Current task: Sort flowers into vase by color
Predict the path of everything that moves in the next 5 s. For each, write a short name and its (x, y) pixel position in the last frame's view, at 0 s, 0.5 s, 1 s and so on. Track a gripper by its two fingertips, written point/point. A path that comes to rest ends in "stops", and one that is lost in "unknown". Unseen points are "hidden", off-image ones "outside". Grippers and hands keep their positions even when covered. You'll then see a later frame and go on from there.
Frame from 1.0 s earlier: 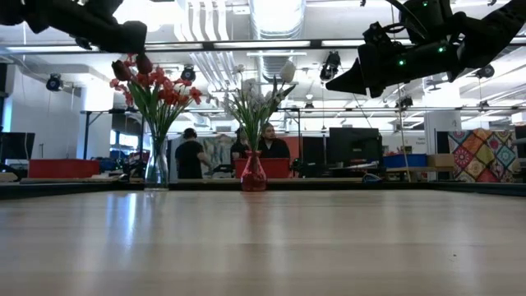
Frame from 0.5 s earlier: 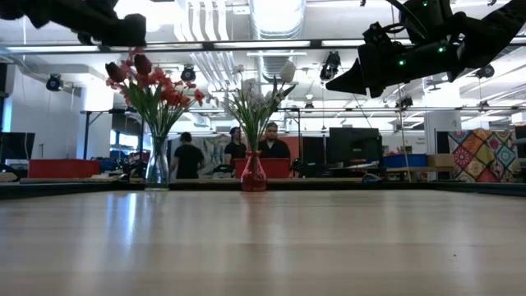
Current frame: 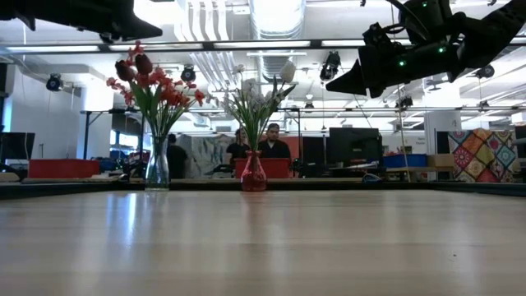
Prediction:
robot's left gripper: (160, 34)/(160, 34) (182, 30)/(182, 30) (180, 71)/(180, 71) (167, 74)/(167, 74) (149, 82)/(149, 82) (141, 87)/(141, 87) (142, 92)/(142, 92) (145, 109)/(145, 109) (145, 116)/(145, 116) stops
robot's right gripper: (325, 88)/(326, 89) (325, 88)/(325, 88) (341, 111)/(341, 111) (374, 105)/(374, 105) (393, 109)/(393, 109) (400, 101)/(400, 101) (400, 99)/(400, 99) (399, 108)/(399, 108) stops

